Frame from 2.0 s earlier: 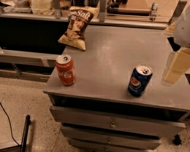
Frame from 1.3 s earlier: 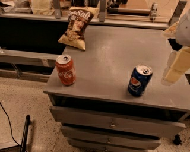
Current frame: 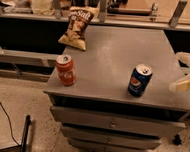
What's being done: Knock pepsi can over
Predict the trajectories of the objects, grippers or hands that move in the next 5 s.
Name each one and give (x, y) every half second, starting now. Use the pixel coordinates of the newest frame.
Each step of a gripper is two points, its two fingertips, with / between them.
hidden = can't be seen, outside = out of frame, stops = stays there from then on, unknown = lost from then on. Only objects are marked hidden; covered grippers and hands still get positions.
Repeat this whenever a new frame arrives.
robot gripper with yellow fingers: (171, 88)/(177, 55) (166, 86)/(175, 53) (160, 87)/(172, 52) (155, 91)/(169, 53) (150, 94)/(165, 54) (150, 99)/(159, 60) (147, 104)/(150, 65) (144, 106)/(144, 65) (138, 104)/(139, 62) (134, 102)/(136, 60) (132, 99)/(136, 59)

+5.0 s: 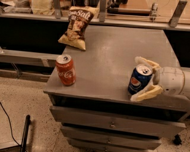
blue Pepsi can: (140, 80) (138, 80) (137, 80) (138, 72) (144, 57) (147, 46) (143, 46) (134, 55) (130, 62) (130, 62) (128, 60)
robot gripper with yellow fingers: (132, 99)/(136, 59) (127, 90)/(131, 63) (125, 85)/(128, 65) (127, 77)/(130, 59) (131, 64)/(134, 47) (135, 55)/(137, 39) (133, 56)/(132, 41) (127, 65)/(126, 50) (126, 72)/(125, 55) (125, 72)/(125, 55) (127, 77)/(124, 48)

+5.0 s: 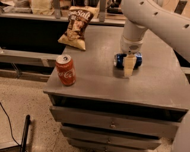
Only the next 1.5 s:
robot gripper with yellow fingers: (127, 77)/(124, 48) (141, 78)/(130, 46) (142, 78)/(132, 47) (149, 80)/(140, 49)

